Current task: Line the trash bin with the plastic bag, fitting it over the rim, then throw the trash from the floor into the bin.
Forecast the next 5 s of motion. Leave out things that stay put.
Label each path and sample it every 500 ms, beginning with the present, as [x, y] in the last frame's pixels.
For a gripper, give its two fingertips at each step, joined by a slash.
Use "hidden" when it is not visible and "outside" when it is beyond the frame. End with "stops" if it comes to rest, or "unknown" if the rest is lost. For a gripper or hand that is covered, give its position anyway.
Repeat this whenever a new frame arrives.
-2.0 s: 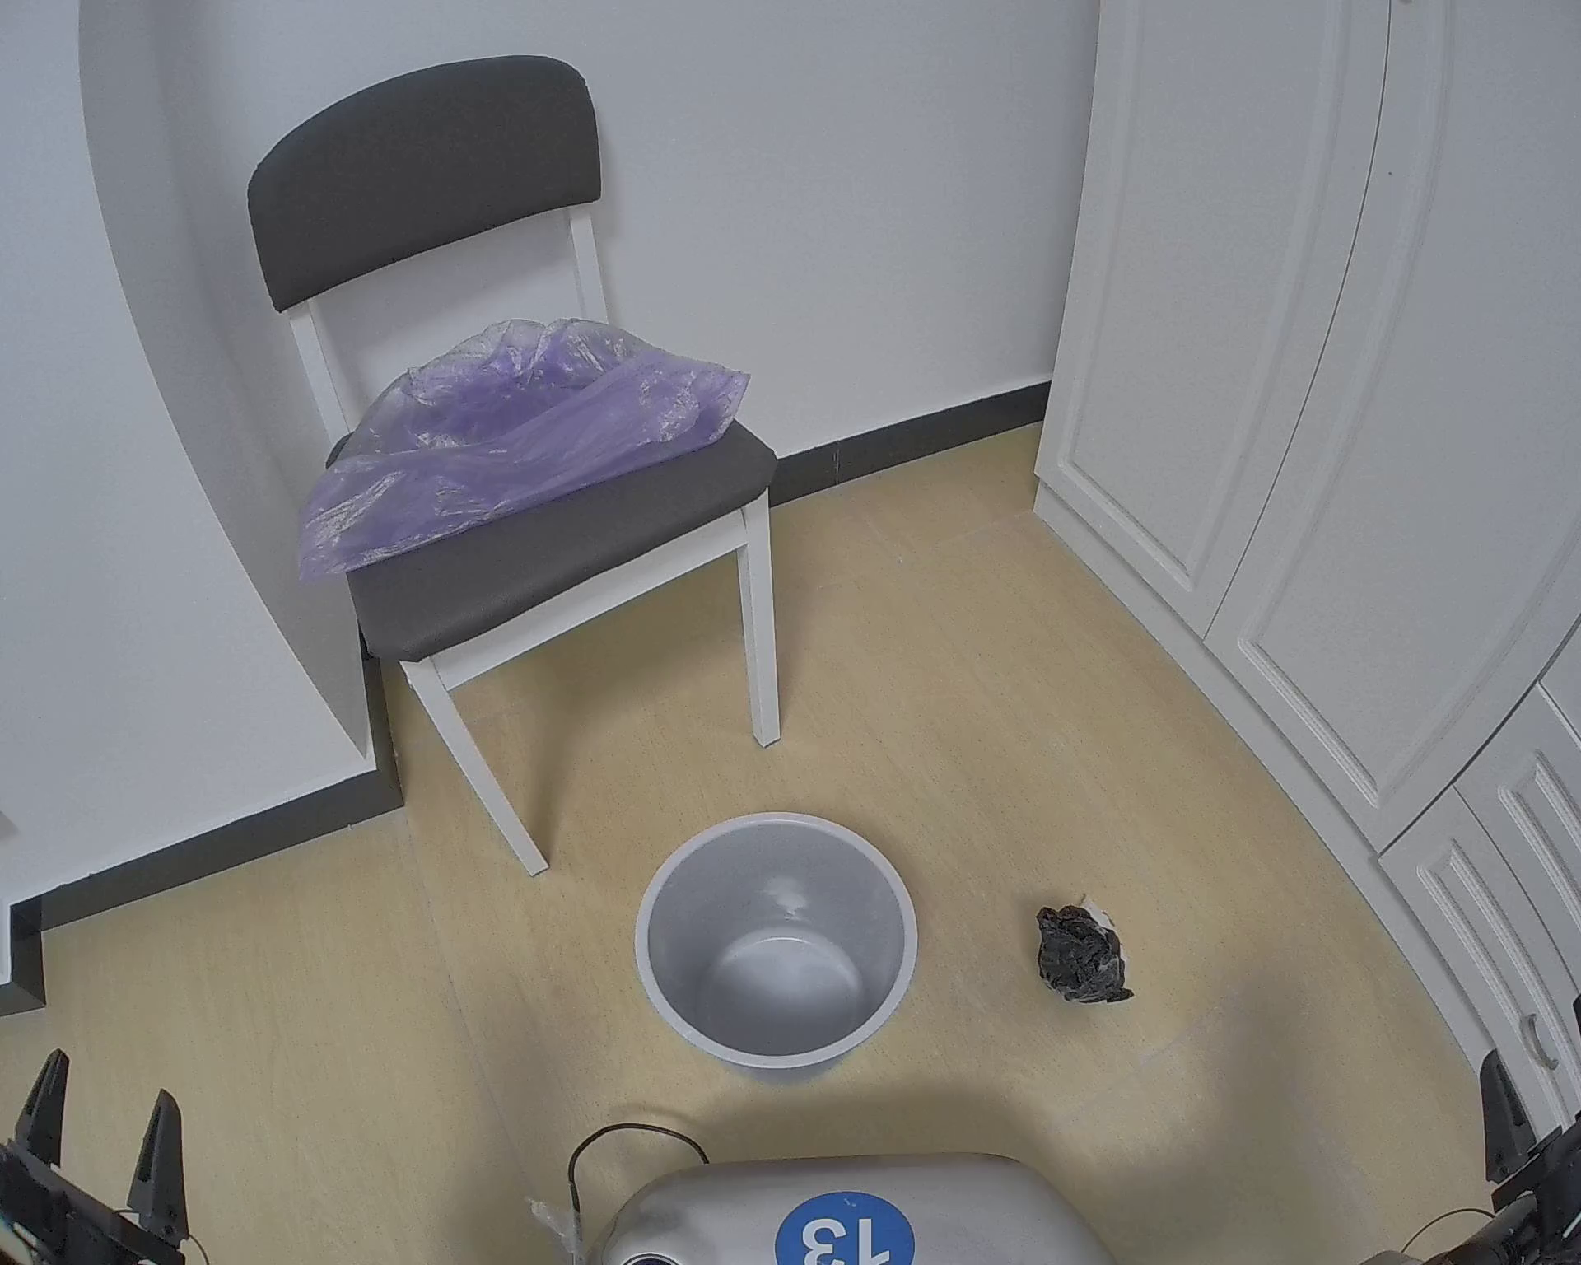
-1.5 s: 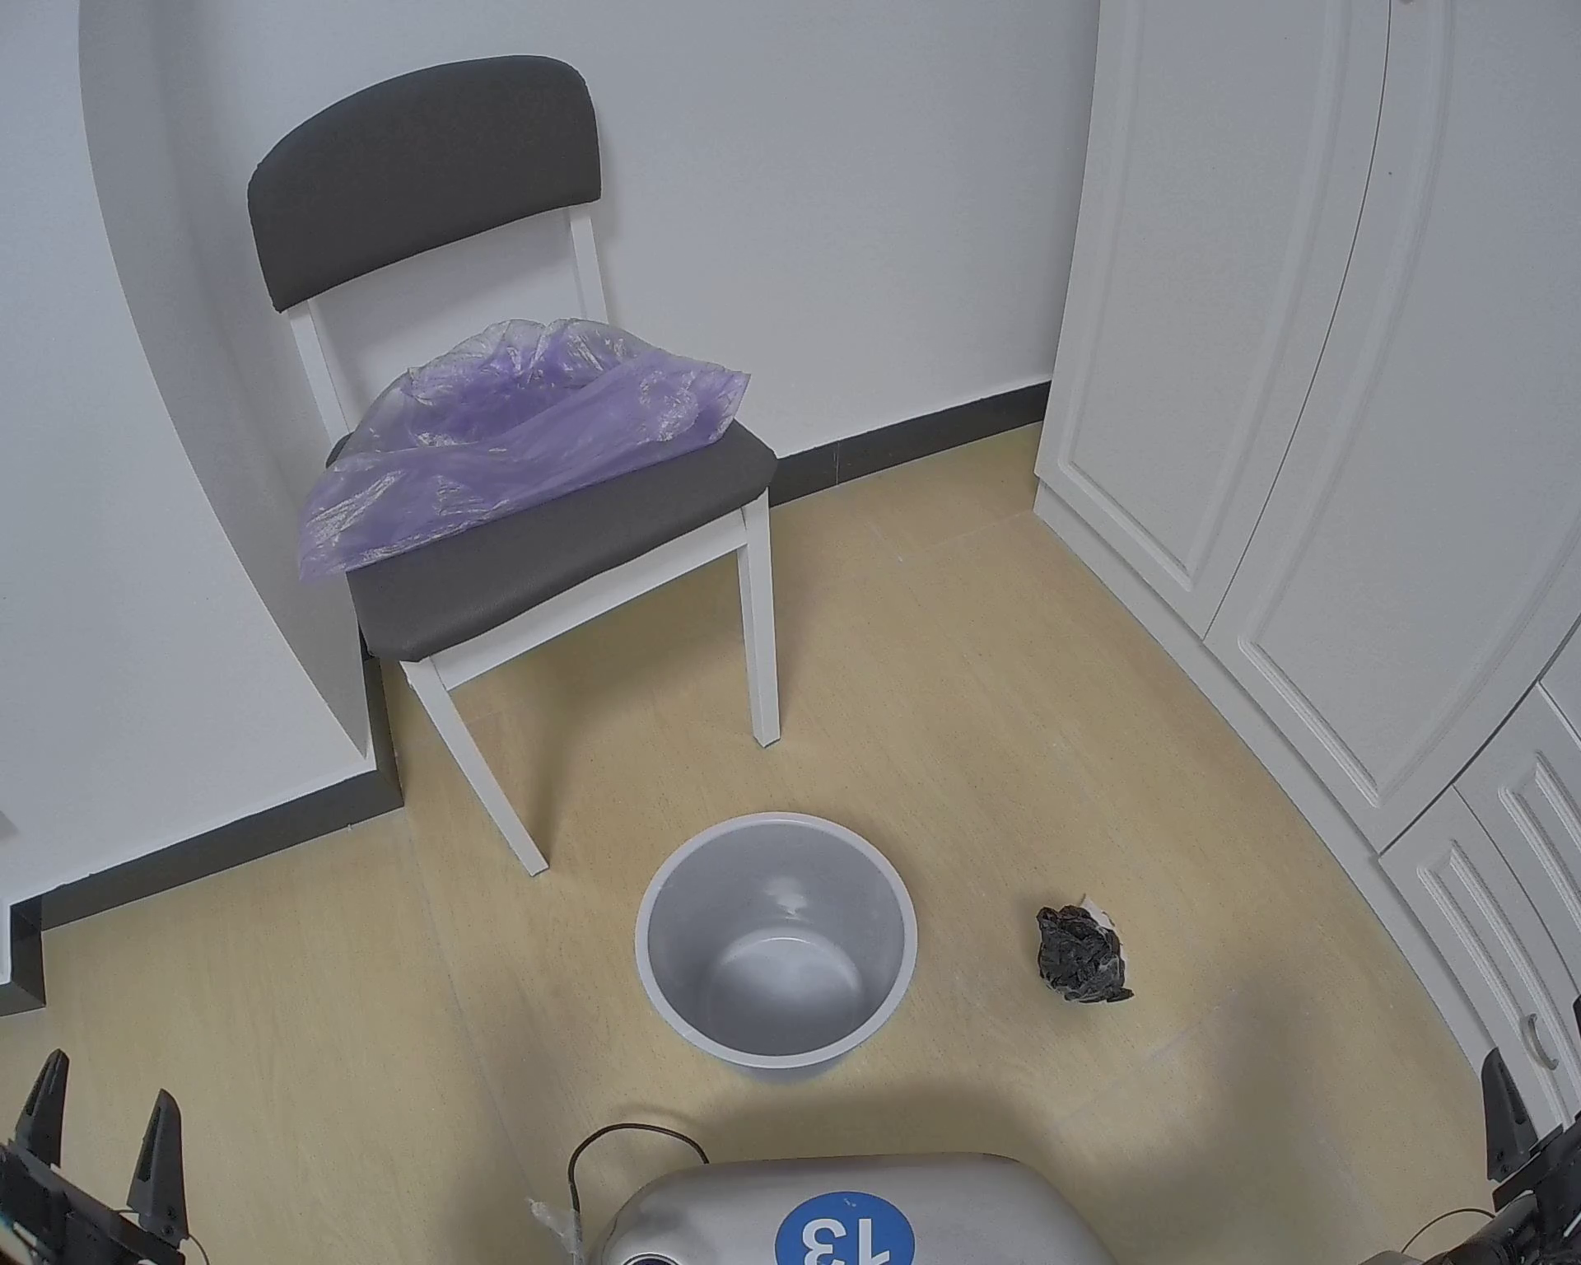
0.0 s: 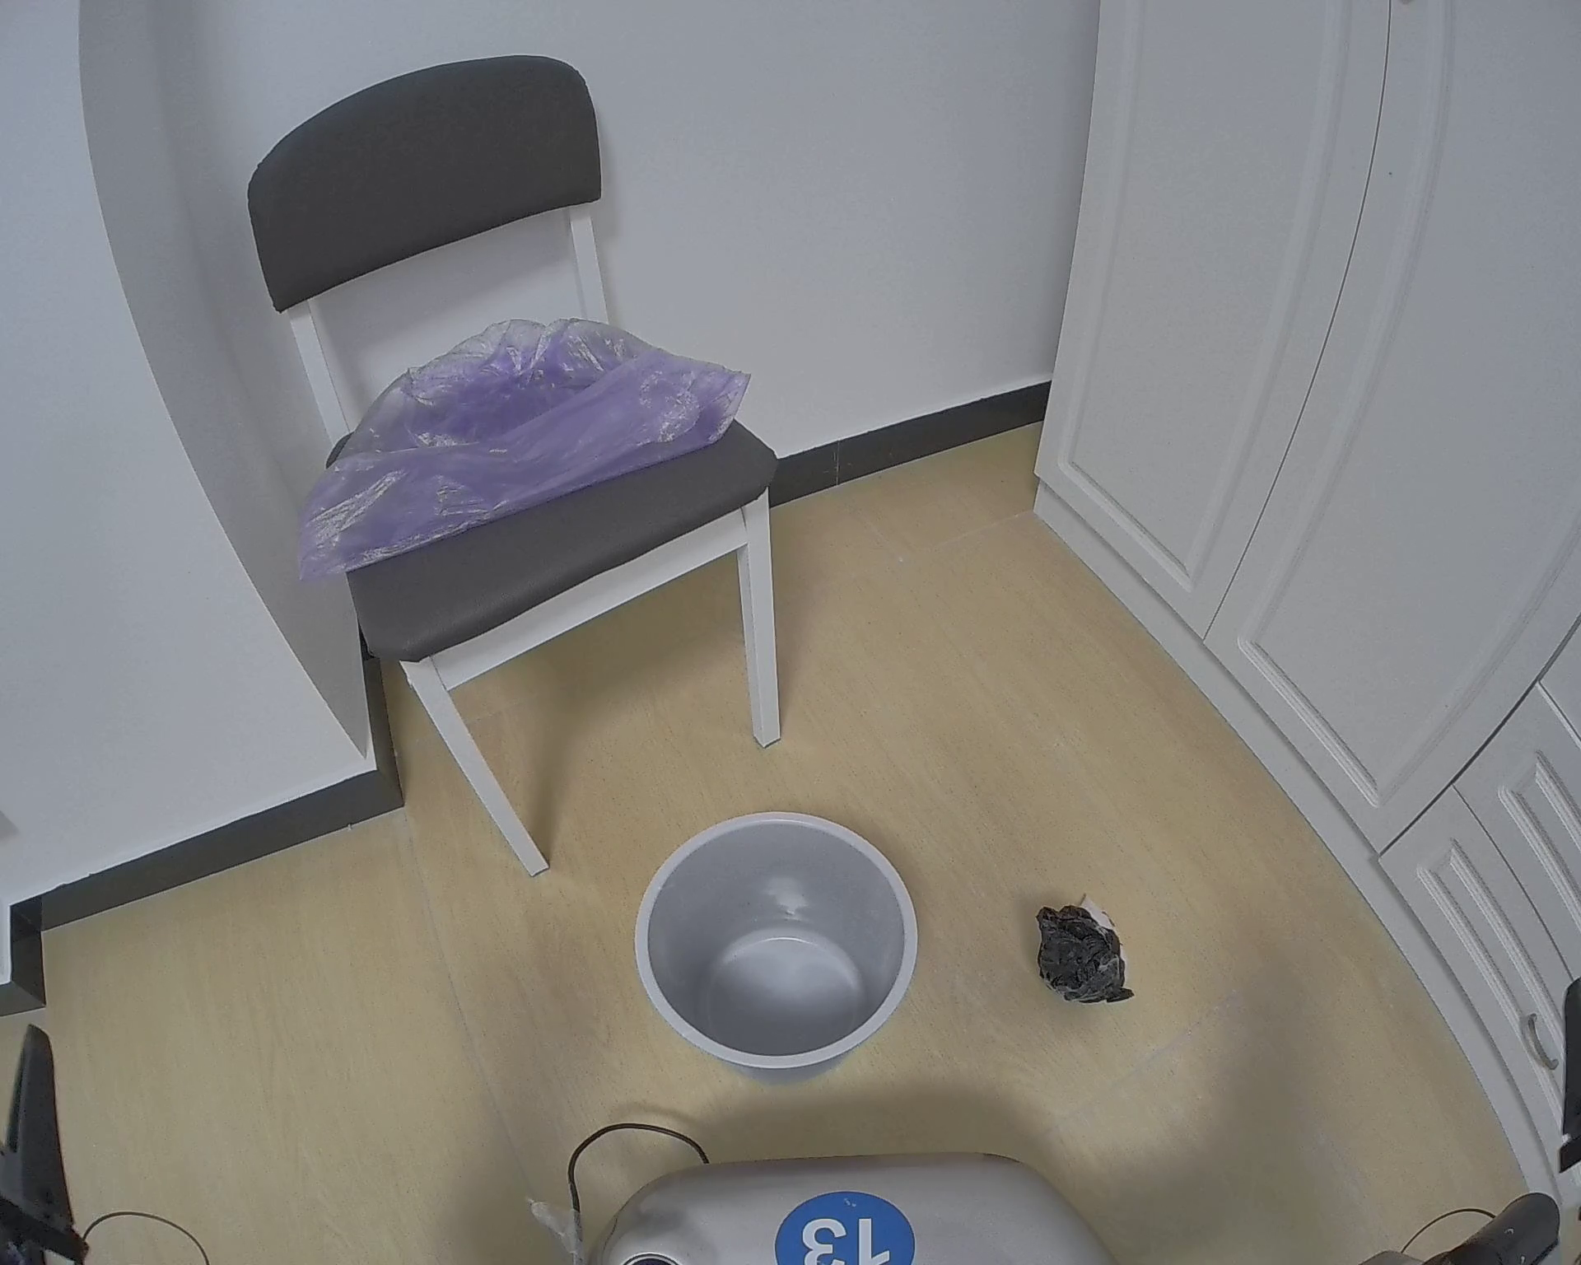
robot's left gripper: outside/[42, 1029] [13, 717]/[118, 777] [185, 598]/[303, 646] [198, 597]/[311, 636] [247, 552]/[353, 580] [248, 547]/[348, 578] [250, 525]/[349, 545] [252, 497]/[351, 504] [217, 570]/[311, 590] [193, 576]/[284, 598] [234, 554]/[326, 578]
robot's right gripper: outside outside [1556, 434]/outside [1476, 453]/[1550, 505] [1446, 463]/[1518, 518] [1445, 460]/[1517, 516] stops

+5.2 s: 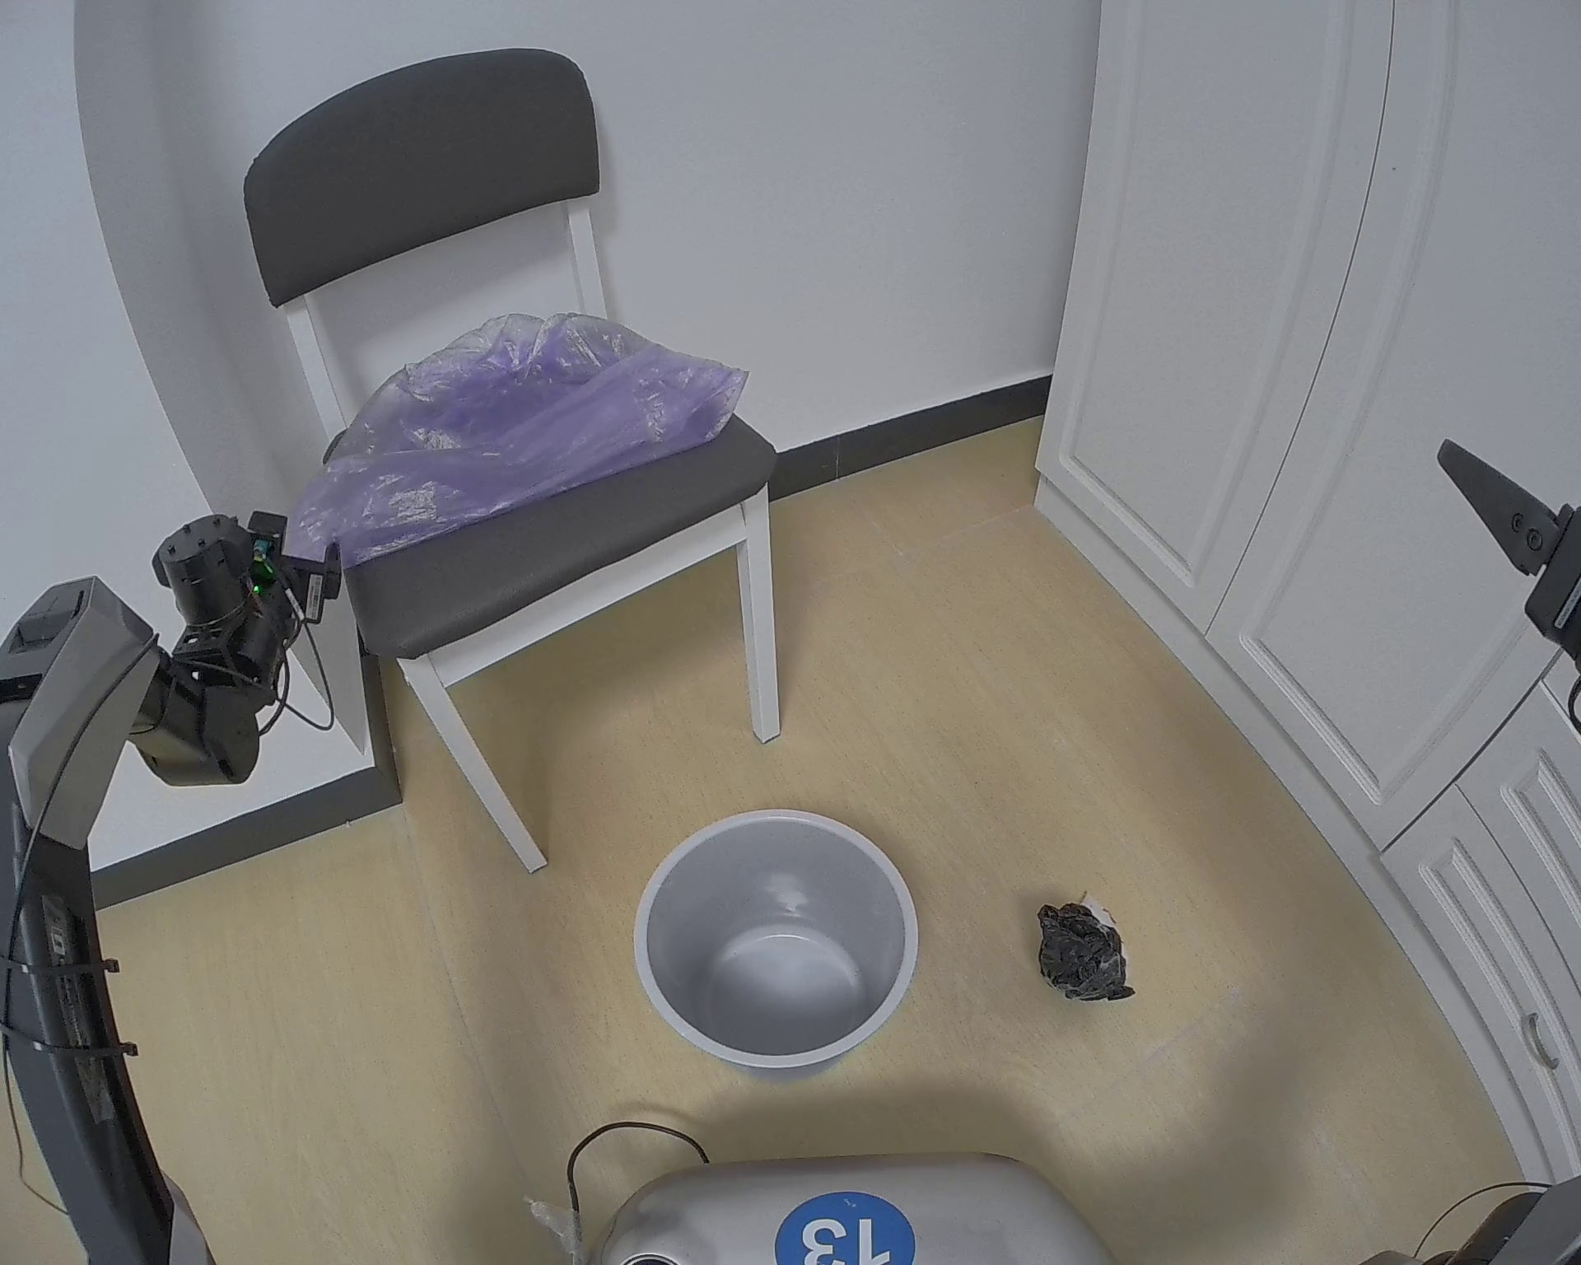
purple plastic bag: [511, 432] [515, 432] [518, 432] [528, 434] [538, 436] [532, 449] [509, 493] [502, 523] [534, 495] [617, 493] [760, 537]
robot's left gripper: [241, 519]/[334, 537] [235, 489]/[329, 497] [310, 503]/[315, 504] [339, 465]/[344, 466] [382, 383]/[388, 383] [347, 398]/[353, 397] [297, 451]/[303, 449] [322, 381]/[328, 379] [417, 293]/[424, 291] [530, 247]/[539, 245] [749, 133]/[760, 131]
robot's right gripper: [1454, 450]/[1523, 510] [1457, 444]/[1526, 507] [1457, 443]/[1526, 506] [1432, 406]/[1510, 488] [1288, 454]/[1393, 522] [1266, 621]/[1370, 657] [1290, 601]/[1396, 629] [1309, 639]/[1406, 660] [1323, 619]/[1415, 650] [1303, 659]/[1397, 680] [1157, 794]/[1272, 780]

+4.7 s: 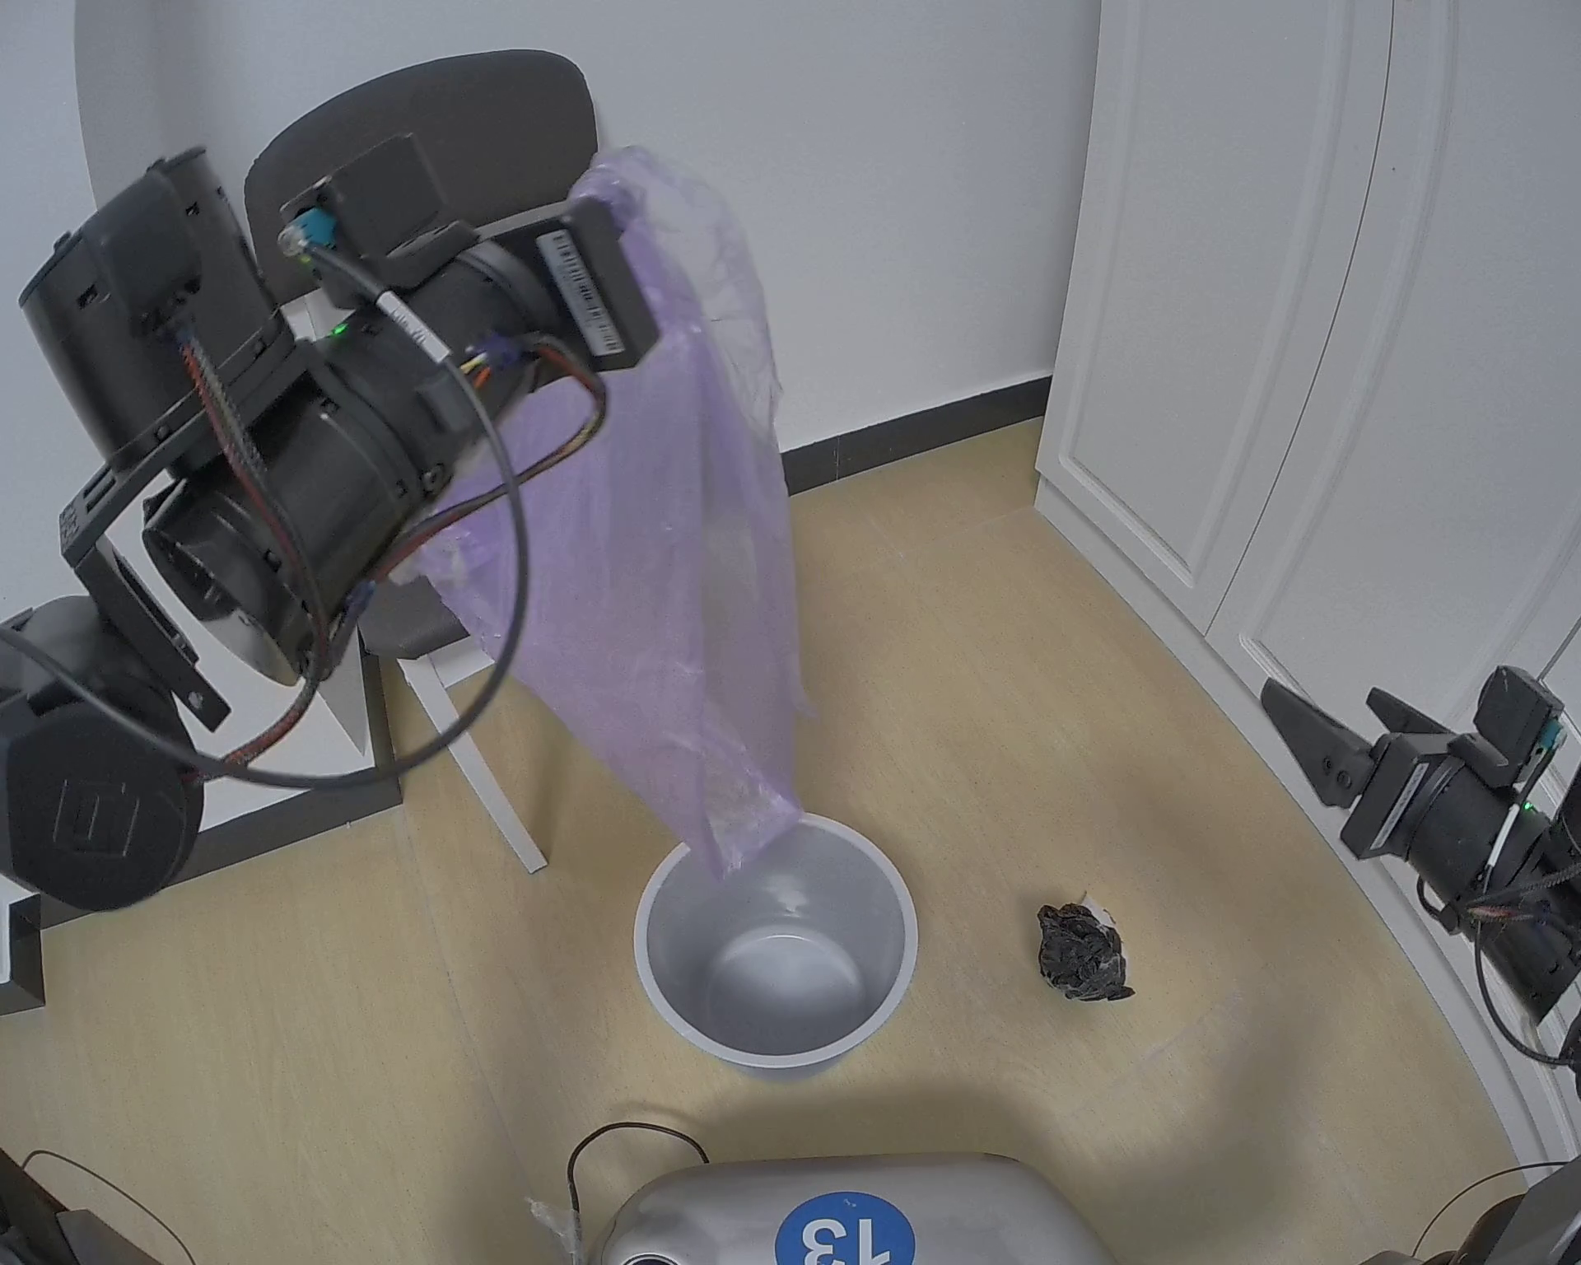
purple plastic bag: [652, 504] [833, 558] [912, 479] [866, 423] [838, 443] [877, 469] [939, 465] [976, 450] [996, 465] [901, 689] [872, 736]
robot's left gripper: [665, 193]/[676, 191] [761, 118]/[772, 116] [745, 103]/[755, 101] [767, 71]/[778, 68] [832, 35]/[843, 33] [873, 20]/[886, 18] [889, 1]/outside outside [838, 129]/[851, 128] [568, 492]/[577, 493] [461, 614]/[468, 615]
robot's right gripper: [1262, 702]/[1362, 709] [1070, 865]/[1197, 841] [957, 915]/[1089, 898] [1035, 947]/[1153, 924] [982, 864]/[1094, 876] [955, 885]/[1066, 897] [993, 836]/[1099, 858] [1071, 831]/[1083, 833] [1106, 822]/[1111, 822] [1218, 812]/[1224, 811] [1274, 729]/[1280, 728]

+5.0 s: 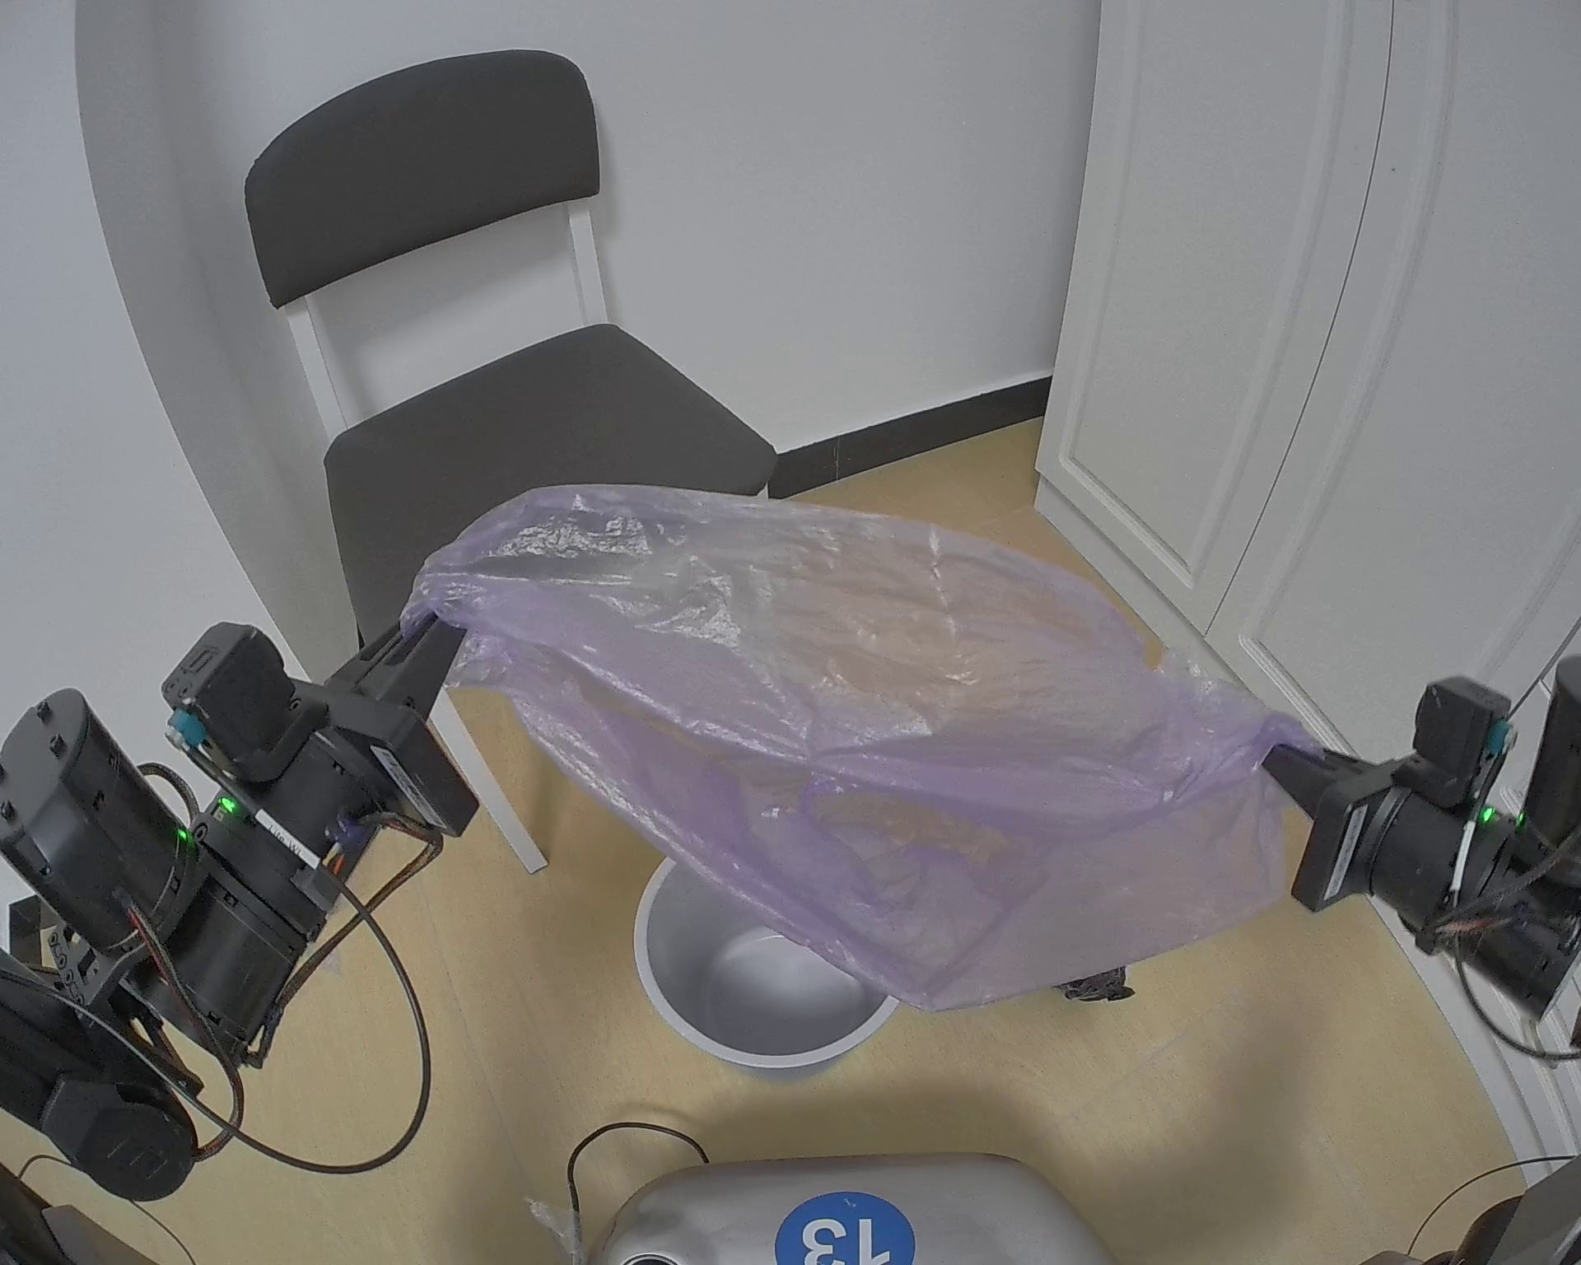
purple plastic bag: [872, 736] [897, 845] [934, 899] [815, 899] [781, 899] [761, 946] [789, 941] [799, 949] [790, 973] [776, 1002] [778, 1023]
robot's left gripper: [461, 614]/[468, 615] [565, 733]/[574, 736] [677, 801]/[685, 804] [630, 752]/[638, 753] [633, 775]/[639, 775] [638, 814]/[644, 814] [611, 807]/[617, 806] [582, 832]/[587, 831] [546, 857]/[551, 857] [536, 891]/[541, 892] [546, 923]/[551, 924]
robot's right gripper: [1274, 729]/[1280, 728] [1197, 647]/[1202, 648] [1072, 655]/[1077, 658] [954, 703]/[960, 706] [922, 761]/[927, 763] [920, 846]/[925, 848] [996, 853]/[1000, 854] [1022, 855]/[1027, 856] [1002, 925]/[1008, 925] [1030, 1003]/[1035, 1001] [1053, 1038]/[1058, 1036]

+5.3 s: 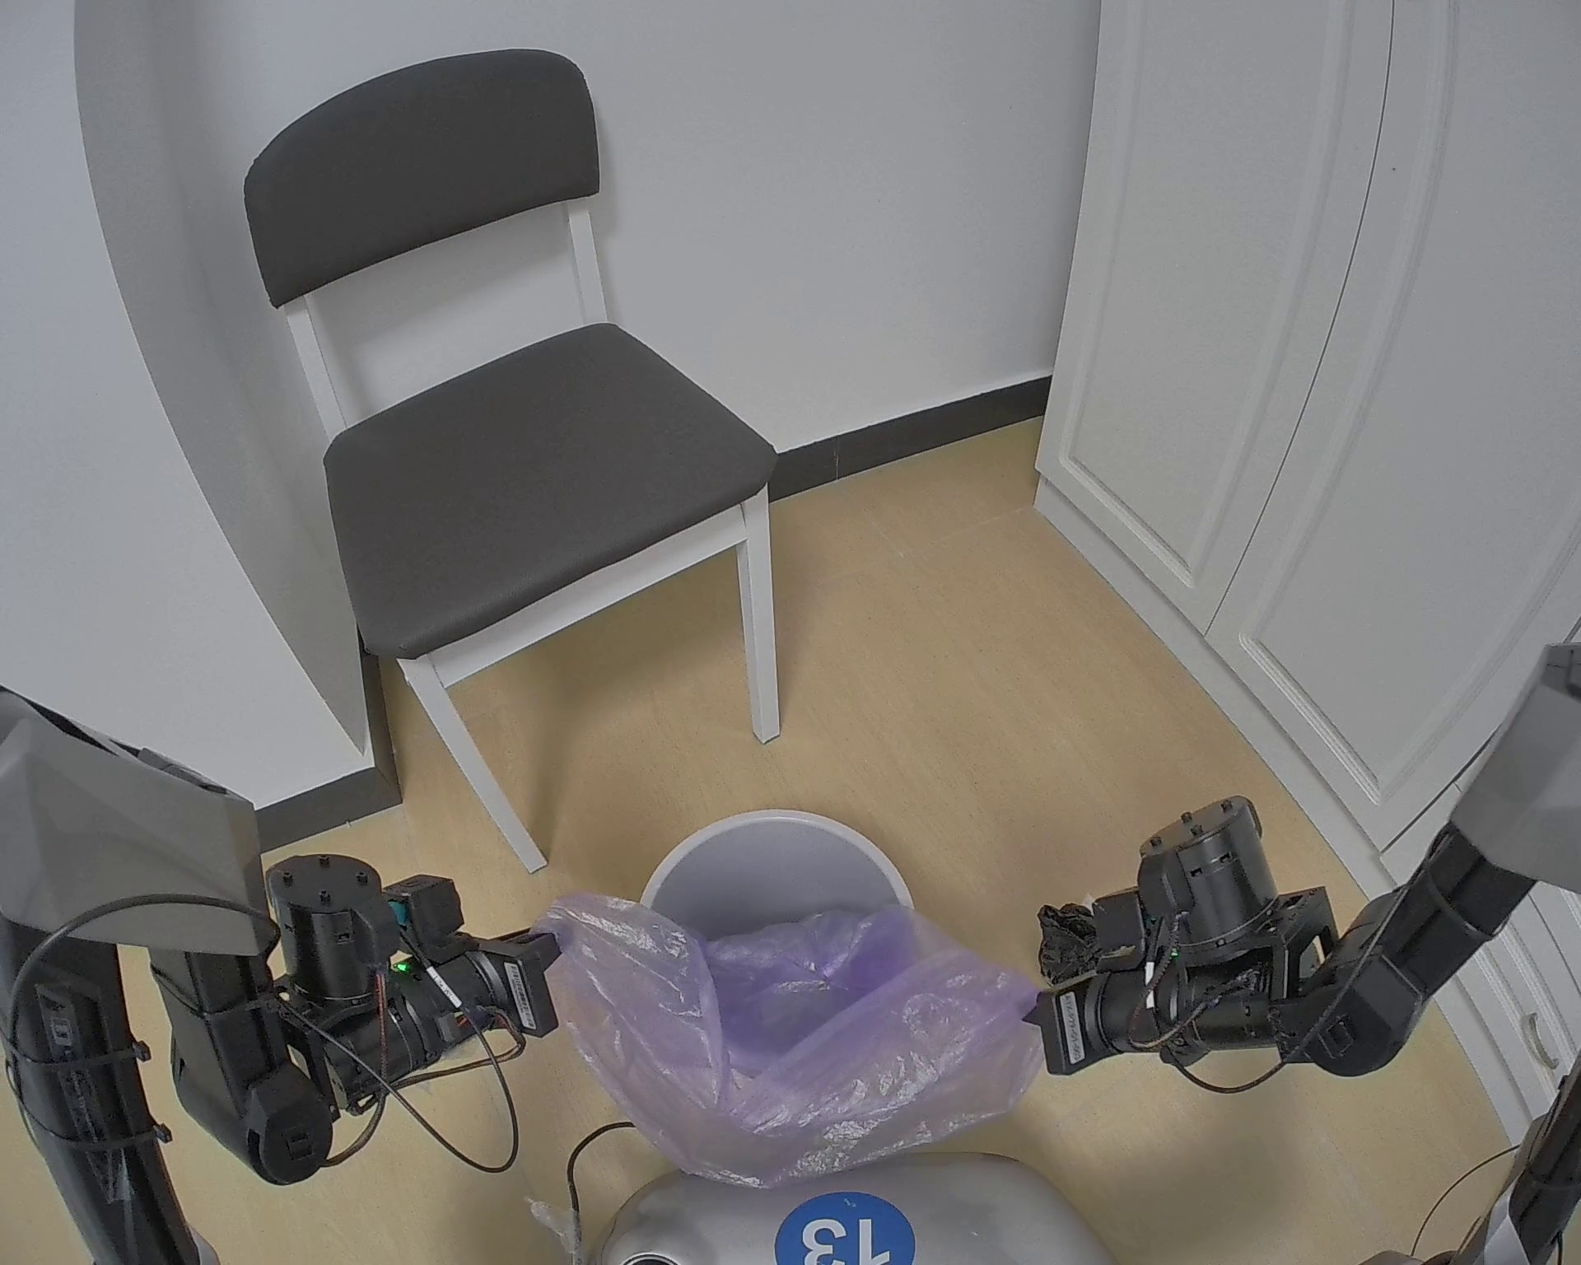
purple plastic bag: [786, 1033] [766, 986] [760, 996] [755, 1002] [752, 980] [754, 994] [759, 988] [768, 964] [771, 986] [777, 986] [790, 992]
robot's left gripper: [570, 933]/[575, 934] [569, 849]/[574, 848] [545, 875]/[550, 875] [553, 873]/[558, 873] [550, 842]/[555, 842] [575, 886]/[580, 886] [558, 856]/[563, 855] [552, 856]/[557, 855] [562, 883]/[566, 882] [572, 876]/[577, 874] [601, 871]/[606, 869]
robot's right gripper: [1019, 1003]/[1024, 1002] [980, 934]/[984, 934] [978, 1028]/[983, 1027] [963, 966]/[967, 966] [974, 946]/[979, 946] [964, 970]/[969, 969] [1003, 1021]/[1007, 1020] [1024, 1042]/[1028, 1040] [1018, 1036]/[1022, 1034] [1028, 1046]/[1032, 1044] [1027, 1046]/[1032, 1044]

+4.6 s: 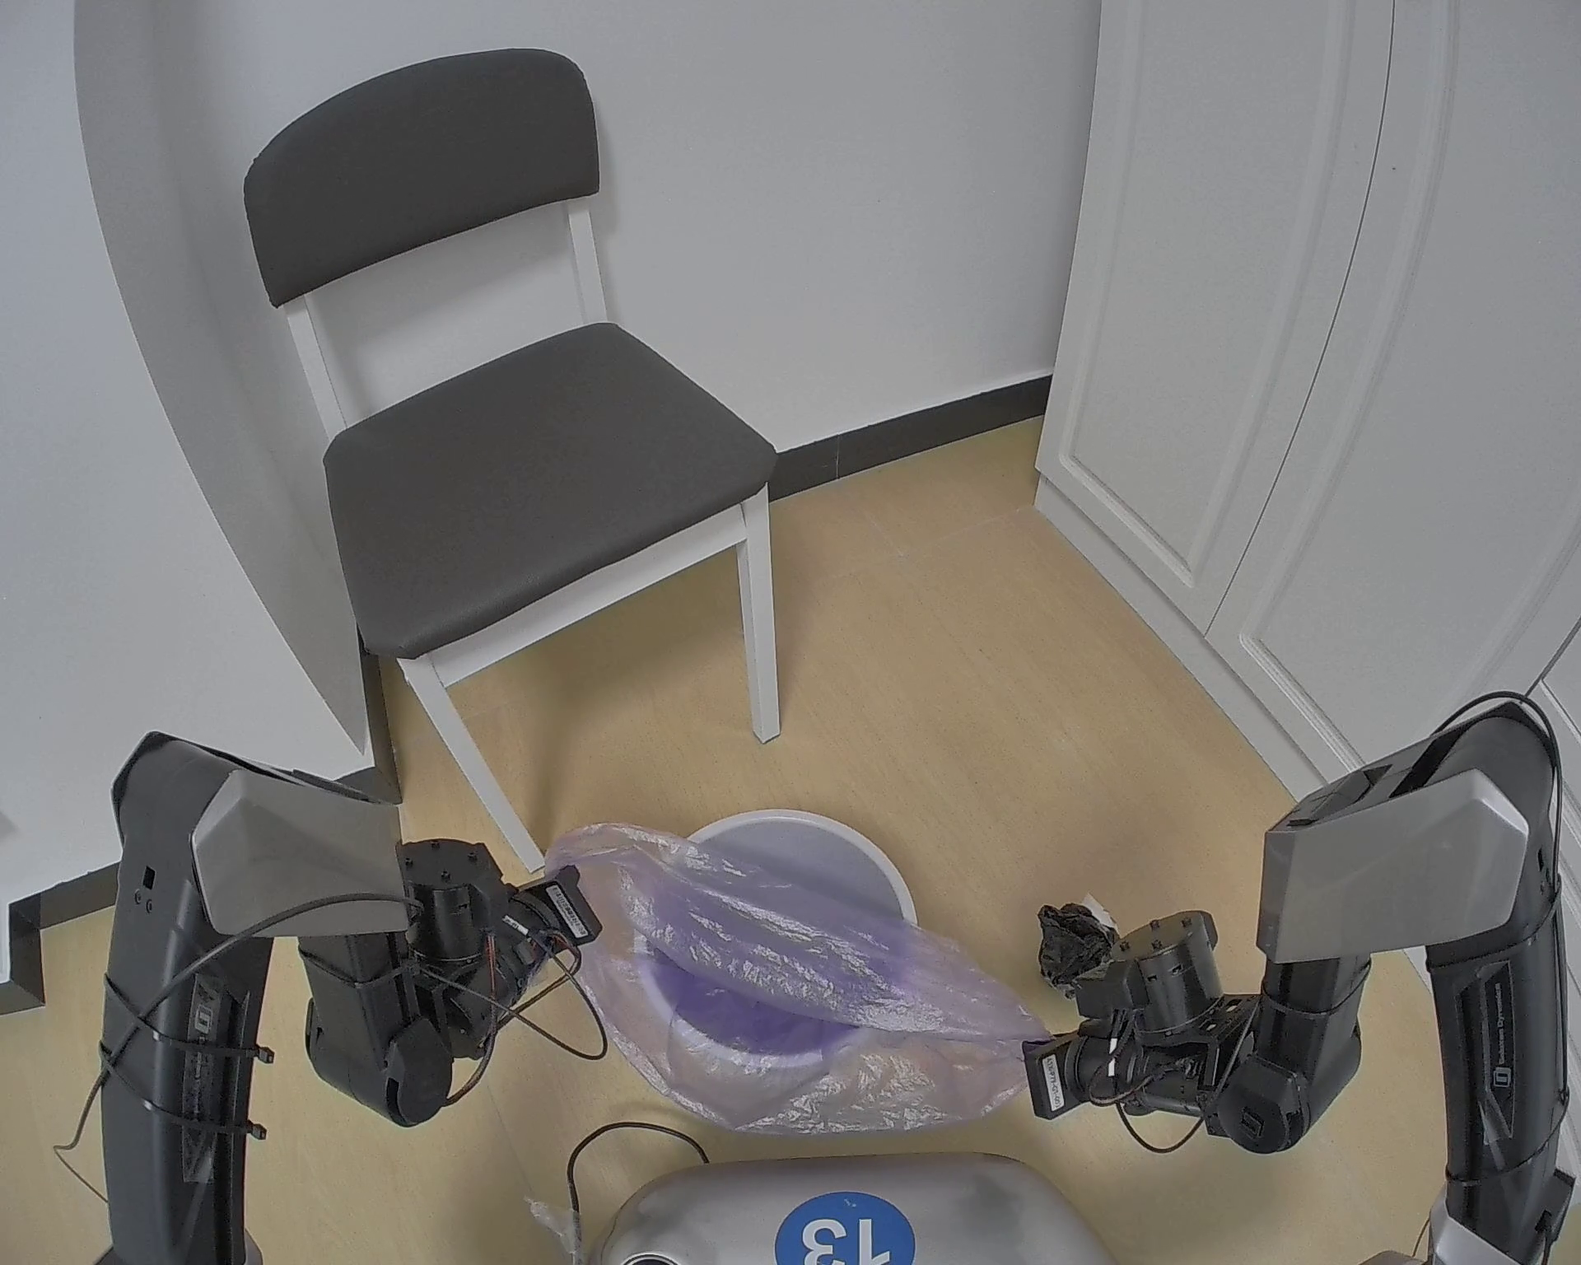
robot's left gripper: [573, 875]/[578, 873] [607, 870]/[611, 868] [598, 882]/[602, 880] [578, 924]/[582, 923] [577, 906]/[582, 905] [577, 906]/[582, 905] [534, 920]/[628, 896] stops
robot's right gripper: [1028, 1046]/[1032, 1044] [1027, 1046]/[1031, 1044] [1025, 1047]/[1030, 1045] [1024, 1047]/[1029, 1045] [997, 1061]/[1056, 1036] [998, 1074]/[1095, 1014] [877, 965]/[987, 894] [753, 942]/[859, 903] [777, 985]/[877, 946] [789, 1007]/[886, 968] [833, 1007]/[842, 1003]

